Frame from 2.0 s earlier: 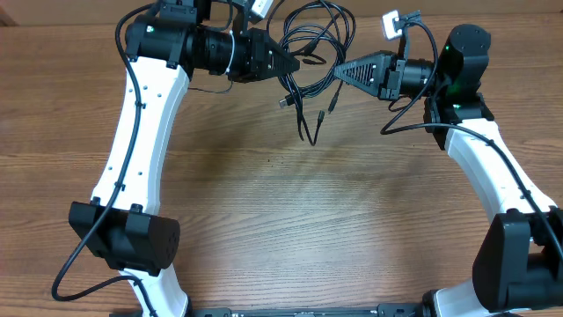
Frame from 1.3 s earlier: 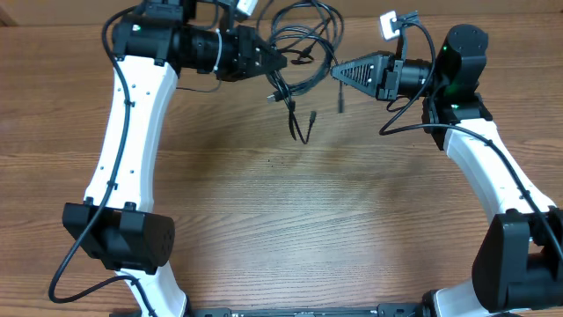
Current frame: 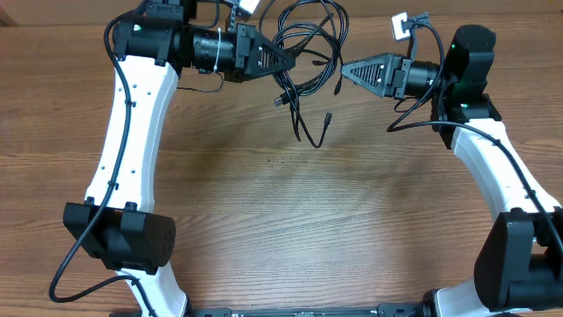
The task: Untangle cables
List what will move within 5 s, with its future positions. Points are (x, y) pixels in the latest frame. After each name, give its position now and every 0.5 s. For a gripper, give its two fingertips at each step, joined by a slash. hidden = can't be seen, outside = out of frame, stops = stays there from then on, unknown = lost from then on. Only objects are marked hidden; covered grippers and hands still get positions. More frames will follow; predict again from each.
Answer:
black cable with black plugs: (309, 56) (308, 56) (314, 55) (307, 60) (309, 71) (313, 76) (317, 77) (320, 78) (311, 81) (294, 88) (292, 89)
black cable with silver plug: (309, 67) (309, 68) (313, 66) (305, 70) (306, 79) (310, 84) (314, 85) (318, 86) (308, 89) (291, 95) (290, 96)
black cable with silver plug: (307, 56) (307, 56) (312, 56) (304, 61) (305, 71) (310, 76) (314, 77) (318, 78) (309, 80) (292, 86) (290, 88)
robot's left gripper: (292, 61)/(292, 61) (292, 59)/(292, 59) (297, 60)/(297, 60) (292, 64)/(293, 64) (291, 76)/(292, 76) (301, 88)/(301, 88) (310, 87)/(310, 87) (311, 83)/(311, 83) (293, 88)/(294, 88) (278, 93)/(279, 93) (258, 94)/(259, 94)
robot's right gripper: (344, 70)/(345, 67) (345, 69)/(346, 66) (342, 78)/(341, 75) (342, 77)/(341, 72) (342, 76)/(342, 66) (341, 76)/(344, 66) (339, 76)/(342, 66) (340, 71)/(341, 71) (336, 74)/(336, 74) (331, 76)/(331, 76) (341, 73)/(341, 72)

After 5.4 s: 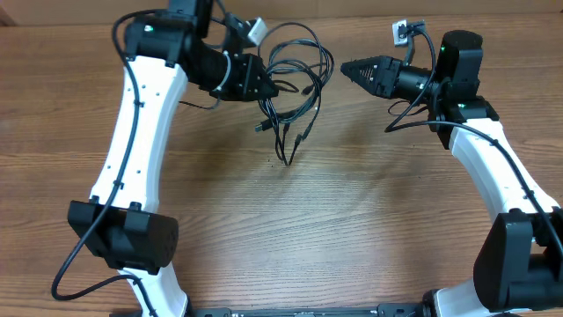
black cable with black plugs: (294, 89) (297, 84) (299, 81) (300, 84) (299, 90) (295, 91) (293, 87) (292, 82) (291, 81) (268, 89) (284, 106)
black cable with silver plug: (292, 96) (296, 91) (297, 88) (299, 91) (296, 98) (292, 98) (291, 93) (289, 87) (287, 85) (262, 92) (277, 107)
black cable with silver plug: (292, 87) (296, 80) (298, 76) (299, 79) (297, 87) (293, 87) (292, 83) (290, 77) (289, 76) (265, 84) (280, 99)
robot's left gripper: (275, 91)/(275, 91) (278, 83)/(279, 83) (283, 83)/(283, 83) (288, 85)/(288, 85) (280, 97)/(280, 97) (281, 91)/(282, 91) (275, 88)/(276, 88) (272, 82)/(273, 83) (272, 82)/(272, 82) (250, 89)/(250, 89) (268, 103)/(268, 104)
robot's right gripper: (344, 69)/(348, 69) (338, 76)/(338, 73) (330, 79)/(330, 78) (330, 76)/(330, 76) (354, 64)/(354, 64) (356, 72)/(353, 65) (339, 85)/(334, 76) (323, 96)/(318, 88) (317, 97)/(319, 94) (315, 90)/(324, 87) (317, 95)/(336, 89)

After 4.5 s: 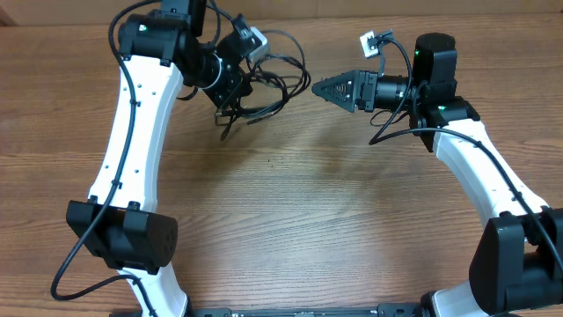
black cable with black plugs: (266, 90) (285, 107) (289, 153) (293, 152) (293, 152) (292, 152) (292, 152) (302, 136) (319, 110) (337, 84) (332, 85)
black cable with silver plug: (259, 92) (278, 108) (273, 159) (270, 161) (270, 161) (270, 161) (270, 161) (283, 146) (304, 120) (325, 94) (321, 95)
black cable with silver plug: (263, 85) (281, 100) (275, 155) (275, 154) (275, 154) (275, 154) (275, 154) (288, 138) (308, 111) (329, 85) (325, 85)
robot's left gripper: (249, 90)/(250, 91) (269, 104)/(269, 104) (286, 104)/(291, 116) (272, 95)/(290, 132) (242, 78)/(277, 103) (231, 87)/(268, 104) (243, 90)/(278, 105) (247, 89)/(281, 104) (259, 91)/(291, 104) (285, 90)/(309, 100) (304, 84)/(320, 92)
robot's right gripper: (315, 89)/(324, 86) (317, 95)/(336, 88) (327, 92)/(328, 92) (322, 109)/(337, 106) (295, 133)/(325, 128) (308, 139)/(344, 134) (307, 149)/(342, 141) (311, 149)/(321, 146) (333, 125)/(333, 125) (356, 89)/(356, 89) (350, 89)/(350, 89)

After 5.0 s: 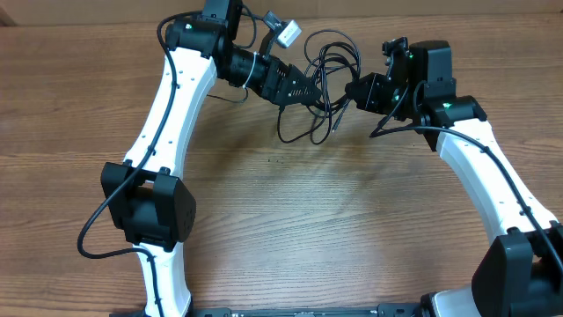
black cable with black plugs: (332, 85) (326, 85) (326, 85) (312, 98) (290, 119) (285, 130) (287, 136) (287, 137) (295, 125) (305, 112) (312, 110)
black cable with silver plug: (321, 95) (316, 98) (316, 98) (303, 107) (282, 122) (276, 129) (280, 134) (279, 135) (287, 128) (298, 121) (301, 119)
black cable with silver plug: (325, 85) (319, 88) (319, 89) (308, 98) (288, 114) (282, 122) (284, 128) (283, 130) (290, 122) (299, 114) (300, 112)
robot's left gripper: (304, 84)/(320, 92) (306, 79)/(319, 86) (310, 82)/(312, 83) (311, 91)/(311, 91) (271, 115)/(271, 116) (270, 111)/(270, 111) (275, 123)/(275, 123) (278, 121)/(278, 121) (279, 122)/(279, 122) (283, 125)/(283, 125) (278, 127)/(278, 127)
robot's right gripper: (350, 89)/(350, 89) (344, 91)/(344, 91) (344, 92)/(344, 92) (342, 95)/(346, 96) (335, 107)/(352, 100) (313, 132)/(326, 111) (309, 140)/(320, 117) (316, 133)/(317, 133) (319, 107)/(319, 107) (323, 66)/(323, 66) (347, 75)/(347, 75)

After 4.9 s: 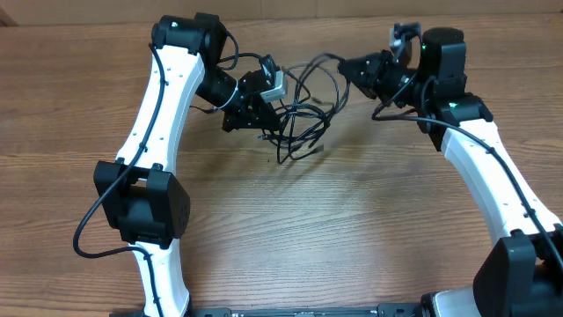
black cable with black plugs: (310, 110) (322, 112) (338, 128) (315, 129) (293, 130) (268, 129) (281, 129) (293, 130) (299, 130) (309, 130) (331, 126)
black cable with silver plug: (301, 120) (303, 117) (312, 127) (291, 124) (269, 121) (240, 118) (254, 117) (269, 117) (277, 117) (282, 118) (282, 121)
black cable with silver plug: (300, 113) (300, 111) (307, 123) (279, 119) (251, 115) (221, 112) (236, 113) (250, 113) (259, 112) (265, 112) (261, 115)
robot's left gripper: (280, 127)/(280, 127) (272, 124)/(272, 124) (270, 123)/(270, 124) (247, 91)/(247, 92) (205, 87)/(205, 87) (148, 94)/(148, 94) (175, 91)/(176, 91) (199, 88)/(199, 88) (226, 88)/(226, 88) (230, 88)/(230, 88) (222, 89)/(222, 89)
robot's right gripper: (343, 68)/(343, 68) (373, 102)/(373, 102) (413, 148)/(416, 151) (426, 153)/(432, 158) (431, 155)/(437, 159) (438, 153)/(444, 158) (353, 114)/(389, 125) (289, 134)/(321, 133) (279, 131)/(306, 129) (295, 136)/(295, 136) (334, 134)/(335, 134)

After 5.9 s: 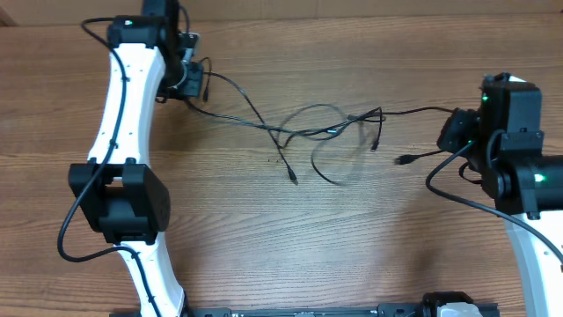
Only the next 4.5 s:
black cable with black plugs: (372, 121) (392, 127) (412, 132) (423, 157) (431, 183) (453, 197) (463, 204) (465, 201) (468, 198) (471, 195)
black cable with silver plug: (281, 127) (259, 134) (224, 134) (201, 139) (195, 143) (185, 144) (183, 146) (191, 147) (201, 147) (211, 148)
black cable with silver plug: (255, 121) (230, 125) (196, 126) (173, 131) (164, 136) (157, 138) (156, 139) (162, 139) (170, 138) (179, 137)
robot's left gripper: (188, 96)/(188, 96) (163, 100)/(163, 100) (110, 111)/(110, 111) (96, 113)/(96, 113) (85, 117)/(85, 117) (68, 123)/(68, 123) (69, 123)/(71, 122) (84, 117)/(84, 117) (108, 103)/(109, 103) (117, 100)/(117, 100)
robot's right gripper: (459, 125)/(459, 125) (481, 130)/(481, 130) (534, 147)/(534, 147) (559, 160)/(559, 160) outside outside outside outside outside outside

